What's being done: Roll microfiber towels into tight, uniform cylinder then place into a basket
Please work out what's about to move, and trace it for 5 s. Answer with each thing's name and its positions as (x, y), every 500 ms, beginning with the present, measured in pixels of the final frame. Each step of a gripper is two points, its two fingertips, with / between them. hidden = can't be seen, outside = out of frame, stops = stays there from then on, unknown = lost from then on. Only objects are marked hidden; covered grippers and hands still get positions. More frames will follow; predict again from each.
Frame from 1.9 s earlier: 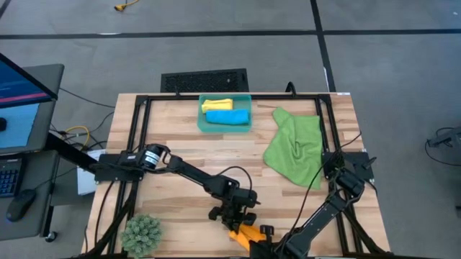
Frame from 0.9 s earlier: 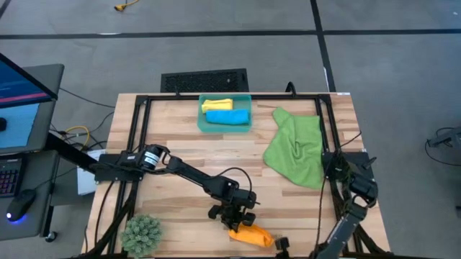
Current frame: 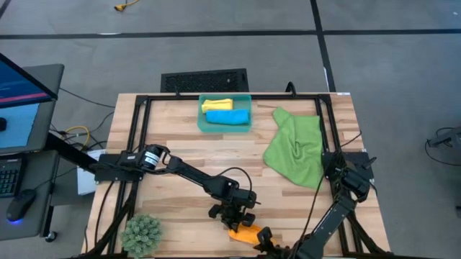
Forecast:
robot's left gripper: (233, 231)/(234, 231) (233, 231)/(234, 231) (233, 231)/(234, 232) (233, 230)/(235, 231) (233, 228)/(237, 232) (238, 215)/(240, 223) (232, 213)/(230, 222) (233, 229)/(229, 237) (239, 226)/(235, 233) (240, 223)/(236, 230) (238, 229)/(238, 230)
robot's right gripper: (257, 256)/(254, 247) (258, 243)/(256, 233) (259, 248)/(259, 240) stops

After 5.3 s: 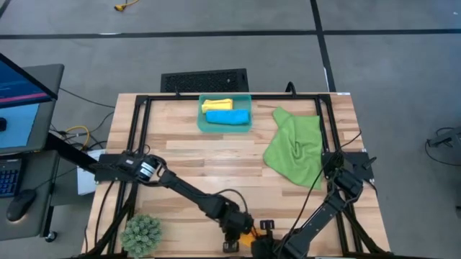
orange towel: (250, 237) (247, 236) (245, 235) (245, 235) (245, 235) (244, 234) (244, 232) stops
robot's left gripper: (233, 238)/(233, 240) (234, 236)/(234, 238) (232, 231)/(233, 232) (229, 229)/(230, 231) (229, 229)/(230, 231) (229, 230)/(230, 231) (229, 230)/(229, 232) (229, 230)/(230, 232) (228, 227)/(230, 234) (227, 228)/(228, 235) (222, 216)/(224, 223)
robot's right gripper: (261, 246)/(261, 244) (262, 248)/(261, 245) (263, 249)/(263, 240) (263, 258)/(261, 251) (256, 254)/(253, 241) (255, 246)/(252, 235) (255, 240)/(253, 230) (255, 236)/(254, 229) (255, 234)/(255, 231) (257, 237)/(257, 234) (258, 237)/(258, 235)

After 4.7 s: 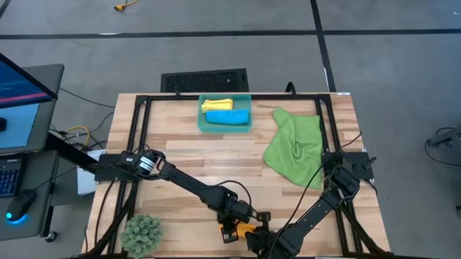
orange towel: (242, 231) (243, 229) (243, 224) (242, 221) (238, 207) (230, 181) (227, 168) (226, 161) (226, 156) (226, 154) (227, 152)
robot's left gripper: (226, 226)/(228, 233) (214, 215)/(216, 223) (202, 220)/(204, 228) (221, 236)/(222, 245) (218, 212)/(220, 220) (207, 177)/(209, 184) (201, 158)/(203, 165) (200, 154)/(202, 161) (210, 148)/(210, 154) (217, 150)/(217, 155) (219, 150)/(220, 156)
robot's right gripper: (257, 237)/(257, 235) (258, 237)/(258, 235) (255, 230)/(255, 228) (253, 226)/(253, 224) (249, 214)/(249, 212) (242, 187)/(242, 185) (239, 172)/(239, 171) (238, 163)/(238, 162) stops

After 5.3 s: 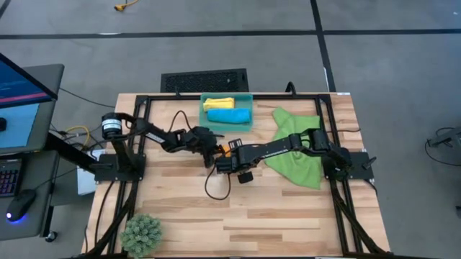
orange towel: (228, 152) (227, 143) (225, 129) (223, 117) (221, 112) (223, 122) stops
robot's left gripper: (220, 154)/(220, 154) (219, 149)/(219, 149) (215, 133)/(215, 133) (211, 114)/(211, 114) (209, 111)/(209, 111) (212, 123)/(212, 124) (212, 122)/(213, 125) (212, 120)/(213, 127) (213, 122)/(214, 130) (203, 121)/(205, 129) (196, 104)/(200, 112)
robot's right gripper: (239, 160)/(238, 158) (239, 149)/(239, 147) (236, 133)/(236, 132) (229, 112)/(229, 110) (228, 110)/(228, 108) (232, 122)/(231, 120) (233, 124)/(231, 119) (234, 124)/(232, 116) (237, 125)/(236, 118) (232, 116)/(232, 112) (224, 114)/(225, 110)

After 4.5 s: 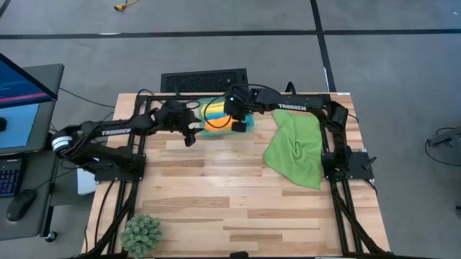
robot's left gripper: (203, 121)/(205, 129) (196, 104)/(200, 112) (196, 102)/(201, 109) (196, 103)/(201, 110) (196, 102)/(201, 109) (196, 102)/(201, 109) (196, 102)/(201, 109) (196, 102)/(201, 109) (196, 104)/(201, 111) (205, 119)/(207, 128) (218, 140)/(217, 149)
robot's right gripper: (232, 116)/(232, 112) (224, 114)/(225, 110) (229, 125)/(230, 121) (227, 122)/(227, 119) (217, 123)/(218, 120) (218, 128)/(218, 125) (216, 130)/(217, 127) (216, 130)/(216, 128) (223, 122)/(223, 119) (248, 132)/(248, 130) (264, 143)/(265, 141)

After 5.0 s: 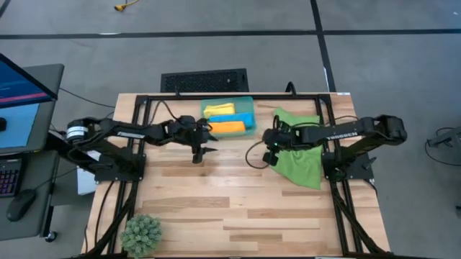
robot's left gripper: (218, 140)/(217, 149) (224, 140)/(224, 148) (224, 130)/(226, 137) (226, 125)/(229, 132) (230, 129)/(232, 138) (241, 149)/(240, 159) (260, 156)/(257, 164) (267, 158)/(264, 166) stops
robot's right gripper: (264, 143)/(265, 141) (264, 147)/(265, 145) (264, 147)/(265, 145) (264, 147)/(265, 145) (267, 161)/(268, 158) (279, 167)/(281, 165) (283, 175)/(284, 173) stops

